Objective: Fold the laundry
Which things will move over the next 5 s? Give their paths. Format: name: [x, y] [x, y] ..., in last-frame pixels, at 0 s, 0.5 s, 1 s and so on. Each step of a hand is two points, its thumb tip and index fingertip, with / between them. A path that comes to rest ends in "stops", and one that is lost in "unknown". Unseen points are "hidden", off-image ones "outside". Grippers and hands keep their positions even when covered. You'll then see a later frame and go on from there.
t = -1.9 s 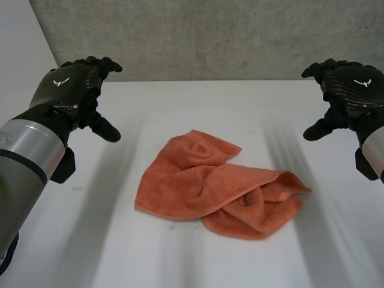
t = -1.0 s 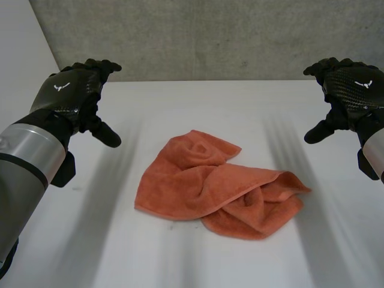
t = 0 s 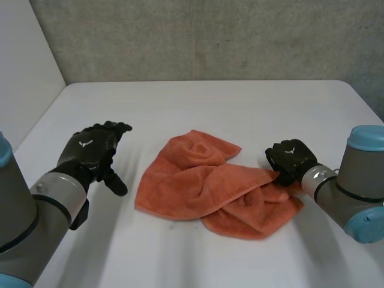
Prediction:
orange towel: [215, 187] [223, 185] [229, 184] [231, 183] [213, 133] [171, 7] [180, 107] [183, 155] [184, 162] [186, 160] [192, 158]
left hand: [124, 193]/[131, 128] [131, 209]/[140, 161] [138, 205]/[146, 173] [134, 184]/[143, 161] [123, 169]/[133, 147] outside [114, 199]/[126, 182] [119, 182]/[134, 160] [140, 166]/[159, 145] [141, 167]/[153, 153] [94, 154]/[105, 138]
right hand: [281, 181]/[271, 165] [278, 150]/[272, 137] [277, 140]/[272, 127] [286, 160]/[277, 147] [299, 138]/[286, 125] [300, 12]/[295, 1] [283, 134]/[271, 115] [284, 195]/[266, 172] [288, 201]/[268, 177] [292, 198]/[274, 174] [313, 188]/[297, 168]

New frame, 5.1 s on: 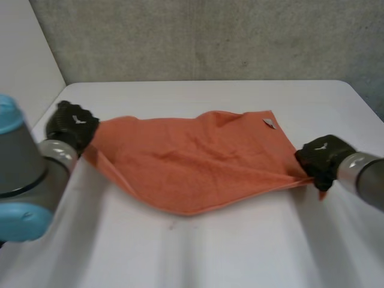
orange towel: [193, 158] [200, 160] [203, 155] [203, 152] [204, 156] [213, 157] [253, 164] [264, 169] [254, 170] [243, 170] [225, 169]
left hand: [83, 150]/[94, 133] [81, 149]/[90, 131] [83, 143]/[89, 123] [90, 136]/[97, 111] [91, 131]/[101, 86] [93, 152]/[104, 103] [91, 159]/[104, 107] [106, 151]/[120, 97] [174, 166]/[195, 113] [196, 177]/[218, 123] [169, 172]/[186, 116]
right hand: [318, 186]/[302, 167] [313, 161]/[299, 143] [302, 132]/[292, 113] [294, 128]/[284, 104] [317, 122]/[308, 81] [338, 155]/[329, 128] [333, 137]/[323, 115] [262, 158]/[240, 127] [278, 190]/[259, 148] [287, 194]/[271, 151] [238, 195]/[217, 159]

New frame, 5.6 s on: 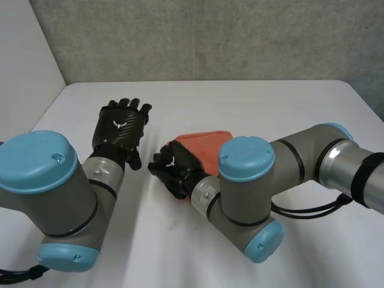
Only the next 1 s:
left hand: [137, 167]/[148, 107] [164, 183]/[172, 128] [187, 196]/[191, 145]
right hand: [179, 196]/[151, 169] [207, 190]/[190, 156] [230, 186]/[220, 146]

